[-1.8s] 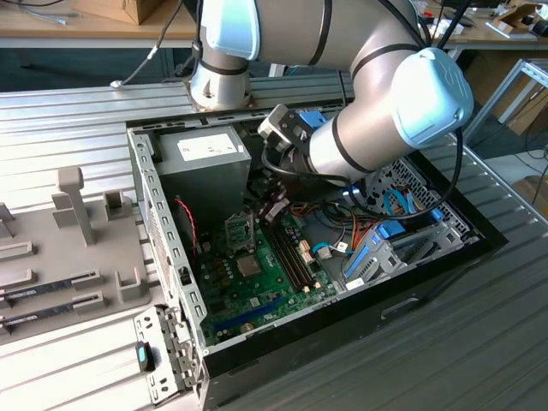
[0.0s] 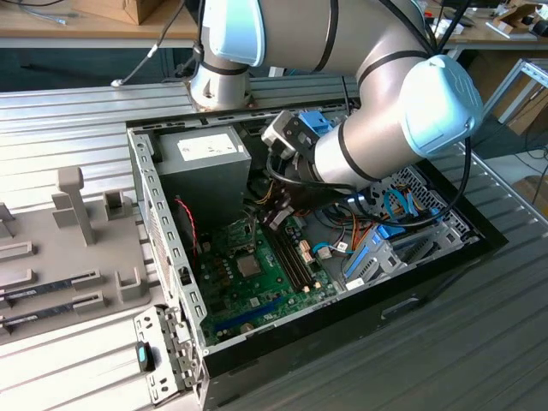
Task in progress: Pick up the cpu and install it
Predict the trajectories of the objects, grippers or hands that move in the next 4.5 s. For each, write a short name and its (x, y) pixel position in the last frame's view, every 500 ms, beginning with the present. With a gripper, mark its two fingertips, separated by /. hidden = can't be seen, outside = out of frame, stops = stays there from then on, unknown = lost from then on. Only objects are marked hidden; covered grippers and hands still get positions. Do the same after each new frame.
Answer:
metal CPU socket retention bracket: (241, 236) (241, 236) (241, 237) (241, 237) (241, 238) (242, 241) (244, 248) (246, 254) (247, 261) (248, 265)
gripper: (259, 214)/(259, 214) (258, 215)/(258, 215) (257, 216)/(257, 216) (258, 218)/(258, 218) (259, 220)/(259, 220) (260, 221)/(260, 222) (261, 224)/(261, 224) stops

